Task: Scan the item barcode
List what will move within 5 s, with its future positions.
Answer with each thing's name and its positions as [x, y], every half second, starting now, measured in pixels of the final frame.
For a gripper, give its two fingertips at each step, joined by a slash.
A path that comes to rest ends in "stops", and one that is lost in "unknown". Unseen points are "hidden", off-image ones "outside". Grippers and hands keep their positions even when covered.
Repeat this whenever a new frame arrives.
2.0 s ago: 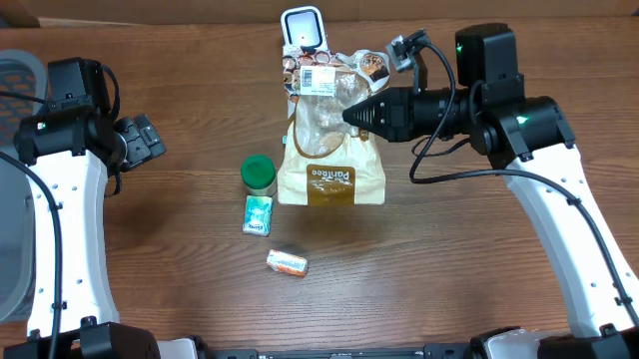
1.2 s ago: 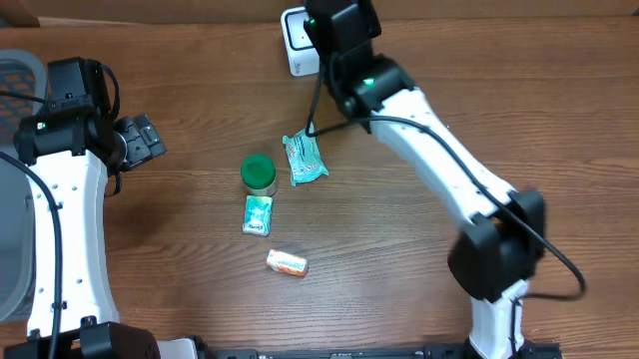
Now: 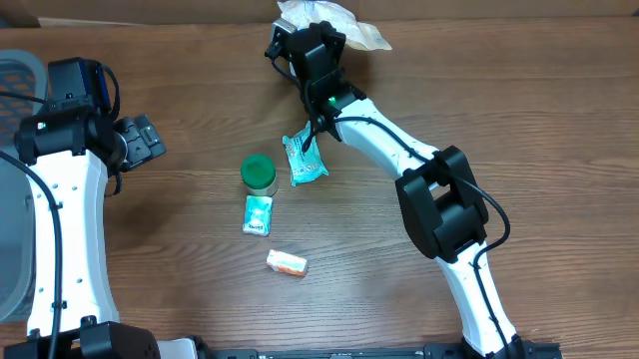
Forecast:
beige and brown food pouch: [332, 24] [332, 26] hidden [492, 124] [530, 164] [518, 175] [514, 169] stops
orange tissue pack: [287, 263] [287, 263] [287, 263] [287, 263] [287, 263] [287, 263] [287, 263] [287, 263] [287, 263] [288, 251] [320, 204]
robot's right gripper: [326, 26]/[326, 26] [333, 46]/[334, 46] [405, 55]/[405, 55] [520, 112]/[520, 112] [554, 151]/[557, 157] [526, 146]/[545, 183] [418, 144]/[455, 146] [302, 241]/[327, 211] [290, 277]/[304, 251] [294, 257]/[299, 251] [329, 196]/[331, 196]

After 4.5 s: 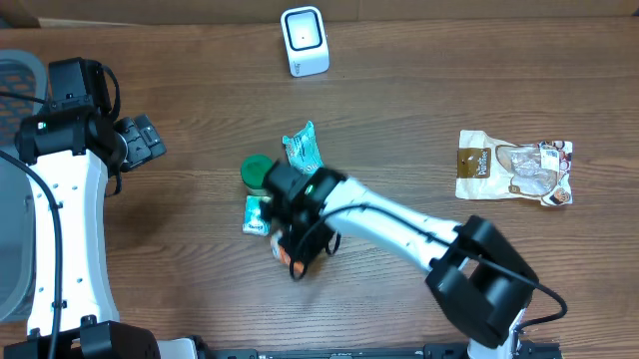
orange tissue pack: [288, 251] [320, 204] [351, 196] [363, 205] [357, 205] [352, 203] [357, 186] [370, 186] [380, 197] [382, 201] [365, 198]
robot's right gripper: [294, 257]/[299, 251] [329, 196]/[331, 196] [354, 198]/[368, 201] [382, 177]/[403, 176] [366, 213]/[376, 213] [361, 218]/[361, 218] [370, 182]/[370, 182] [380, 198]/[381, 198] [388, 211]/[404, 216] [386, 211]/[397, 216] [388, 214]/[389, 214]

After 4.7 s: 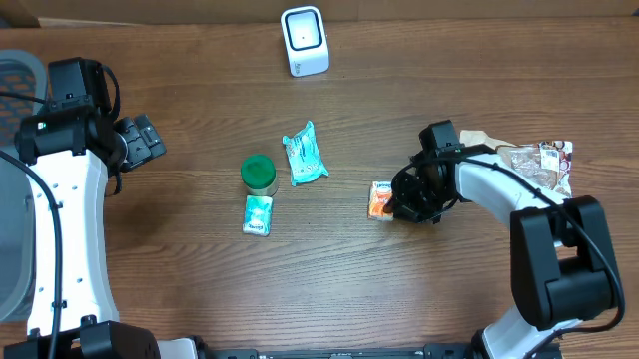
orange tissue pack: [381, 201] [354, 196] [342, 178] [341, 152] [339, 126] [334, 136] [332, 148] [345, 163] hidden hidden [321, 5]
robot's right gripper: [386, 211]/[393, 215] [372, 221]/[372, 221] [344, 175]/[344, 175] [351, 143]/[351, 143] [352, 142]/[352, 142] [343, 156]/[343, 156] [338, 158]/[338, 158] [351, 186]/[351, 186] [375, 91]/[376, 91] outside [321, 36]/[321, 36]

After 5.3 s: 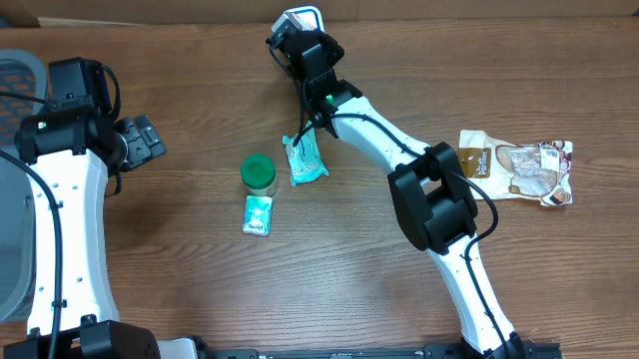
teal tissue pack: [258, 215] [258, 215] [258, 215] [258, 215] [258, 215] [258, 215] [258, 215] [261, 221] [289, 225] [348, 210] [348, 210]
robot's right gripper: [314, 36]/[314, 36] [323, 55]/[323, 55] [412, 103]/[413, 103] [446, 157]/[469, 165] [374, 154]/[396, 159] [277, 206]/[296, 205] [263, 219]/[277, 220] [266, 225]/[266, 225] [304, 230]/[304, 230] [359, 205]/[385, 182] [367, 179]/[367, 179]

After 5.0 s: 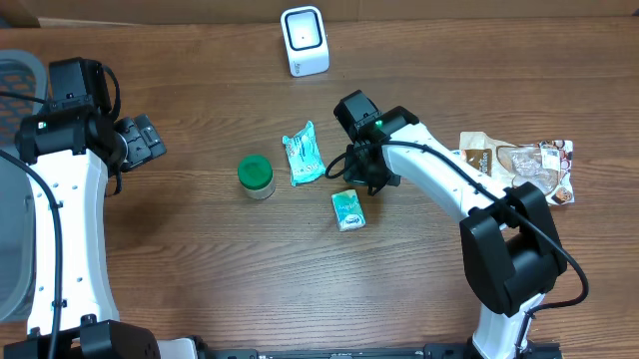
teal tissue pack: [348, 210] [348, 210] hidden [356, 194] [358, 194] [358, 194] [357, 193] [354, 191] [360, 166] [371, 126] [374, 118]
robot's right gripper: [367, 179]/[367, 179] [345, 184]/[345, 184] [328, 226]/[328, 226] [366, 212]/[366, 212] [354, 166]/[354, 166] [363, 164]/[390, 166] [357, 204]/[369, 207] [357, 204]/[358, 205] [342, 196]/[342, 196] [380, 148]/[380, 148] [384, 141]/[384, 141]

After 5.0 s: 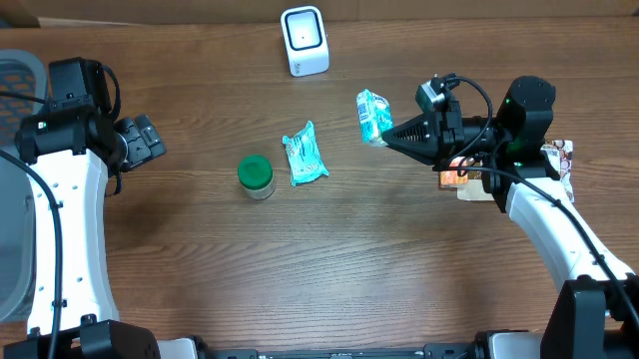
teal tissue pack: [374, 118] [341, 156] [339, 57] [331, 19] [321, 22] [310, 24] [310, 33] [353, 72] [406, 118] [427, 137] [447, 156]
robot's right gripper: [384, 141]/[384, 141] [349, 175]/[349, 175] [366, 90]/[366, 90] [330, 19]/[330, 19] [335, 28]/[335, 28] [319, 34]/[319, 34] [319, 37]/[319, 37] [323, 46]/[323, 46] [418, 132]/[418, 132] [460, 173]/[473, 178] [430, 139]/[458, 147]

